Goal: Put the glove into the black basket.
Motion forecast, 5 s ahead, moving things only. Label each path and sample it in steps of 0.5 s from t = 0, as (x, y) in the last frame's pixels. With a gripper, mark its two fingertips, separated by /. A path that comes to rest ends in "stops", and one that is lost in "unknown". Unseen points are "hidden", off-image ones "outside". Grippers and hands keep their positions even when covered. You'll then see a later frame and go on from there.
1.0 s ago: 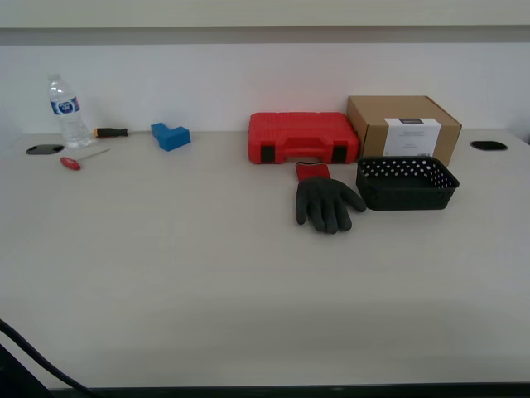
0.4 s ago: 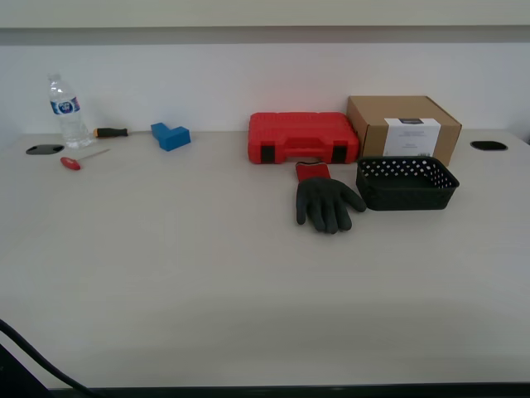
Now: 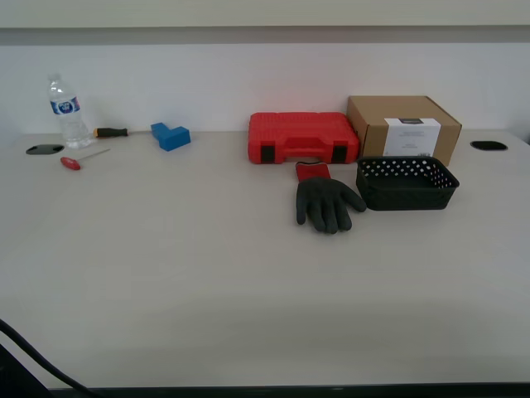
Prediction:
black glove with red cuff: (325, 199) (325, 199) (325, 199) (325, 199) (325, 199) (325, 199) (325, 199) (327, 203) (325, 206) (319, 165) (347, 123)
robot's right gripper: outside (424, 24)/(424, 24) (362, 97)/(362, 97) (335, 128)/(335, 128) (317, 178)/(317, 178) (317, 165)/(341, 162) (317, 182)/(338, 179) (319, 204)/(339, 201) (328, 204)/(328, 204) (315, 146)/(315, 146) (345, 100)/(346, 100)

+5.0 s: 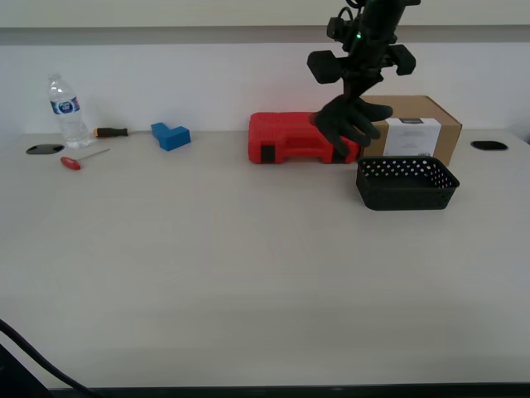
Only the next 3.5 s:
black glove with red cuff: (347, 123) (373, 145) (399, 167) stops
robot's right gripper: (345, 100)/(346, 100) (402, 135)/(403, 135) (399, 153)/(400, 153) (393, 142)/(410, 141) (373, 93)/(387, 95) stops

